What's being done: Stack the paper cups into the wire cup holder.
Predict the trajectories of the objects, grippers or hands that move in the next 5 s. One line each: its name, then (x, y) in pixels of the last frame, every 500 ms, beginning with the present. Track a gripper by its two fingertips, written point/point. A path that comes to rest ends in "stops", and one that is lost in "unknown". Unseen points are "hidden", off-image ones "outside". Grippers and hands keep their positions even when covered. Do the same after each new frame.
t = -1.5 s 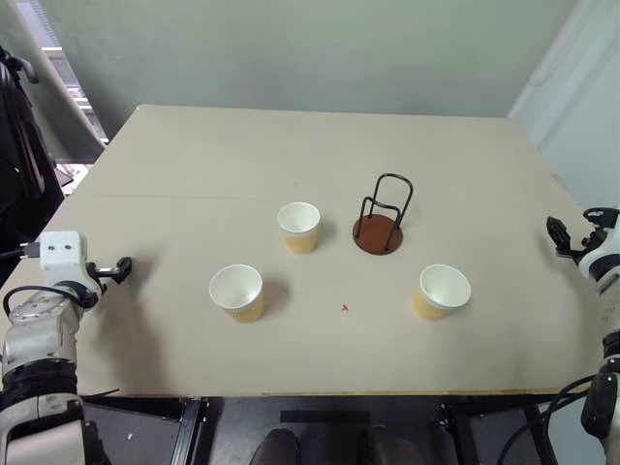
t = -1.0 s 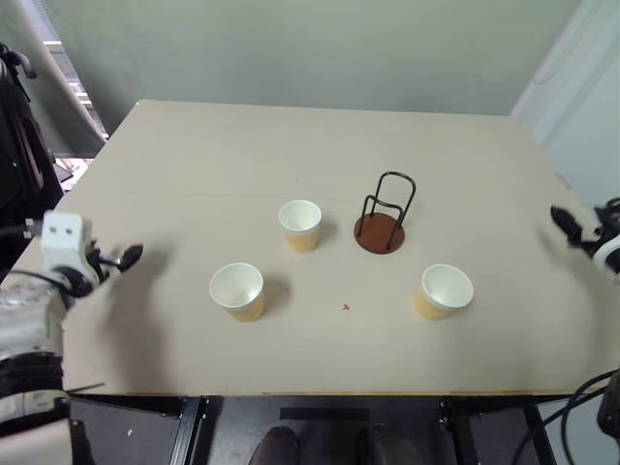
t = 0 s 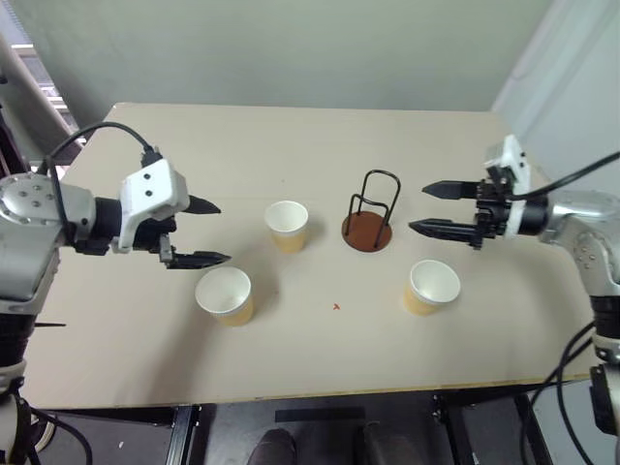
wire cup holder with wooden base: (371, 213) (372, 217) (373, 221) (365, 239) (346, 274) (336, 294) stops
yellow paper cup: (432, 287) (434, 288) (435, 288) (436, 289) (436, 289) (436, 289) (436, 289) (436, 289) (436, 289) (431, 278) (394, 213)
left gripper: (222, 211)/(232, 257) (223, 207)/(234, 254) (225, 203)/(237, 252) (228, 205)/(240, 256) (242, 228)/(244, 284) (251, 240)/(247, 298) (253, 240)/(249, 297) (251, 251)/(244, 309) (251, 252)/(246, 310) (251, 251)/(247, 308) (250, 247)/(248, 304)
right gripper: (421, 190)/(408, 225) (406, 199)/(397, 223) (391, 208)/(386, 221) (377, 228)/(375, 235) (364, 269)/(364, 277) (354, 291)/(358, 307) (368, 270)/(385, 318) (439, 243)/(449, 296) (434, 277)/(440, 310) (432, 284)/(427, 299) (415, 214)/(401, 238)

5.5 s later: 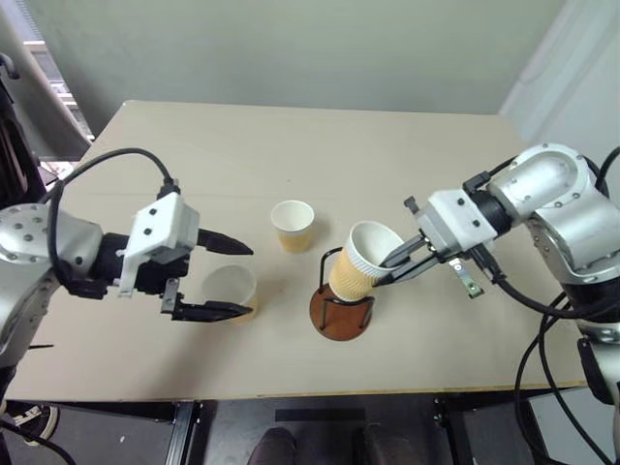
wire cup holder with wooden base: (341, 295) (342, 296) (342, 296) (342, 296) (342, 296) (347, 297) (353, 296) stops
yellow paper cup: (366, 261) (343, 296) (342, 293) (342, 292) (342, 292) (348, 292) (353, 292) (353, 292) (354, 293) (356, 295) (357, 296)
yellow paper cup: (230, 294) (230, 294) (230, 294) (230, 294) (230, 292) (321, 191) (351, 244) (352, 263) (355, 272) (358, 281) (360, 288)
yellow paper cup: (293, 226) (293, 226) (293, 226) (293, 226) (293, 226) (298, 227) (304, 226) stops
left gripper: (254, 253)/(254, 310) (258, 248)/(256, 305) (246, 276)/(239, 330) (238, 296)/(229, 339) (237, 301)/(241, 315) (311, 198)/(326, 226) (344, 254)/(349, 277) (346, 276)/(347, 295) (337, 264)/(335, 287) (324, 238)/(317, 268) (310, 224)/(299, 259)
right gripper: (380, 265)/(373, 286) (357, 270)/(373, 297) (420, 212)/(437, 267) (453, 182)/(467, 250) (449, 188)/(455, 252) (466, 185)/(470, 249) (469, 191)/(470, 253) (466, 192)/(467, 255) (470, 196)/(469, 257) (470, 199)/(467, 260) (469, 201)/(466, 260)

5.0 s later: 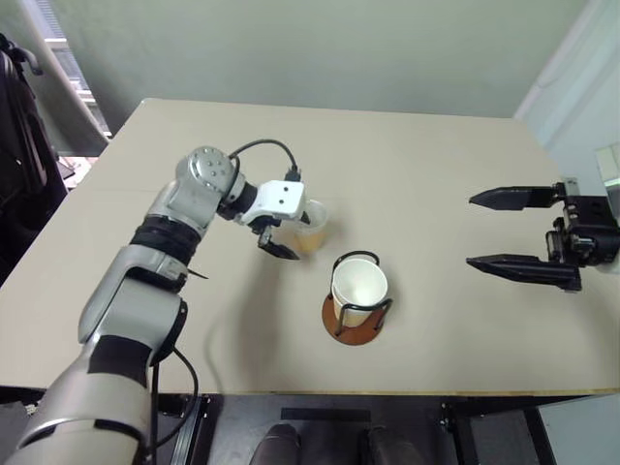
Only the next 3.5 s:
yellow paper cup: (309, 226) (300, 221) (358, 168) (359, 243) (355, 255) (362, 281) (355, 279) (355, 279)
left gripper: (310, 224)/(299, 259) (301, 227)/(304, 236) (338, 174)/(352, 201) (348, 247)/(354, 268) (344, 260)/(347, 279) (364, 258)/(327, 300) (222, 183)/(231, 227) (126, 223)/(160, 241)
right gripper: (469, 201)/(466, 260) (469, 199)/(464, 258) (475, 195)/(470, 254) (478, 201)/(473, 261) (477, 207)/(476, 270) (479, 205)/(478, 270) (511, 201)/(502, 241) (576, 204)/(543, 216)

